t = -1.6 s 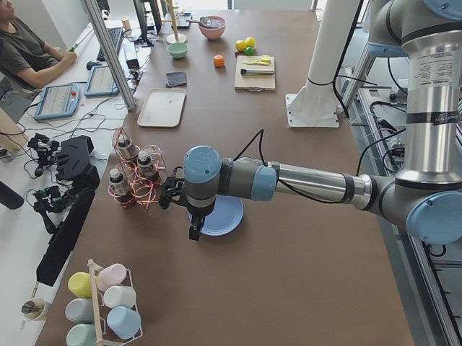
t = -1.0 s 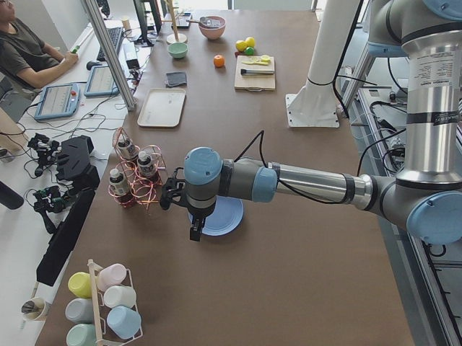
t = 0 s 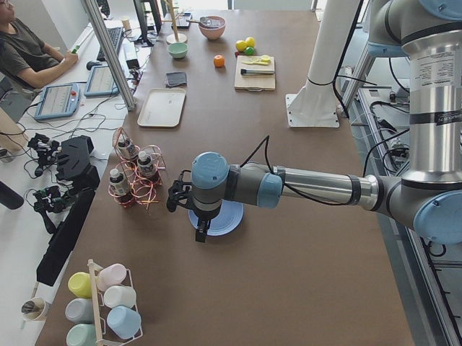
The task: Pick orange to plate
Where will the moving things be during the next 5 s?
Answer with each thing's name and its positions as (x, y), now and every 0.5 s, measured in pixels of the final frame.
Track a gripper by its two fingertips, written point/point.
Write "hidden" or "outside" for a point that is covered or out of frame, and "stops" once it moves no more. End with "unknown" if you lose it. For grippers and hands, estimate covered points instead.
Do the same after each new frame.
blue plate: (216, 211) (216, 211) (216, 211) (216, 211) (216, 211) (216, 211) (216, 211) (216, 211) (216, 211) (213, 206) (208, 192)
robot's left gripper: (202, 237)/(209, 212) (201, 236)/(207, 211) (200, 233)/(206, 208) (199, 229)/(206, 204) (199, 229)/(206, 203) (201, 233)/(207, 208) (195, 241)/(200, 218) (198, 240)/(202, 221) (202, 235)/(206, 220) (204, 231)/(205, 226) (202, 217)/(203, 216)
robot's right gripper: outside outside outside outside outside outside (236, 1)/outside (236, 5)/outside stops

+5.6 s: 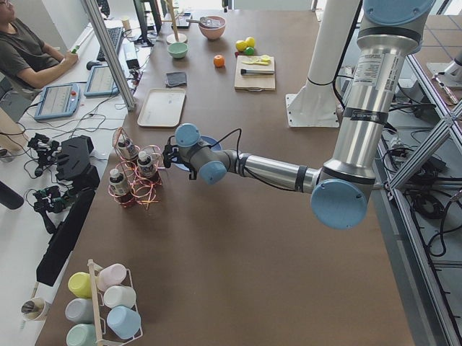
blue plate: (198, 154) (206, 130) (215, 111) (218, 108) (220, 107) (221, 110) stops
orange: (219, 61) (219, 61) (219, 61) (219, 61) (219, 61) (219, 61) (218, 63) (217, 67) (220, 87) (223, 104) (224, 110)
robot's left gripper: (195, 173)/(195, 172) (207, 139)/(207, 138) (214, 126)/(214, 125) (219, 121)/(219, 120) (221, 120)/(221, 120) (222, 120)/(222, 120) (223, 122)/(222, 116) (219, 133)/(219, 120) (203, 158)/(205, 143) (197, 169)/(200, 153) (197, 170)/(199, 154)
robot's right gripper: (224, 11)/(222, 6) (220, 23)/(219, 18) (219, 36)/(218, 30) (219, 48)/(218, 40) (217, 57)/(215, 50) (217, 61)/(215, 53) (216, 62)/(215, 55) (215, 65)/(214, 60) (220, 88)/(222, 83) (220, 107)/(222, 100) (221, 112)/(223, 105)

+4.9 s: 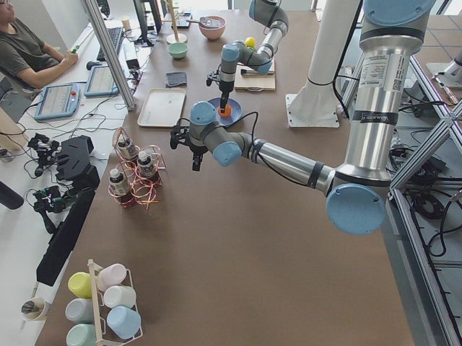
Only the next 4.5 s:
robot's left gripper: (196, 169)/(199, 154) (197, 172)/(199, 156) (188, 191)/(192, 173) (193, 239)/(198, 214) (202, 273)/(205, 245) (203, 273)/(205, 245) (201, 268)/(205, 240) (207, 271)/(213, 244) stops
robot's right gripper: (221, 112)/(223, 105) (219, 111)/(221, 102) (208, 84)/(211, 77) (203, 42)/(201, 36) (215, 14)/(212, 8) (226, 12)/(223, 6) (225, 12)/(222, 6) (225, 13)/(222, 7) (223, 13)/(220, 6) (221, 12)/(218, 6)

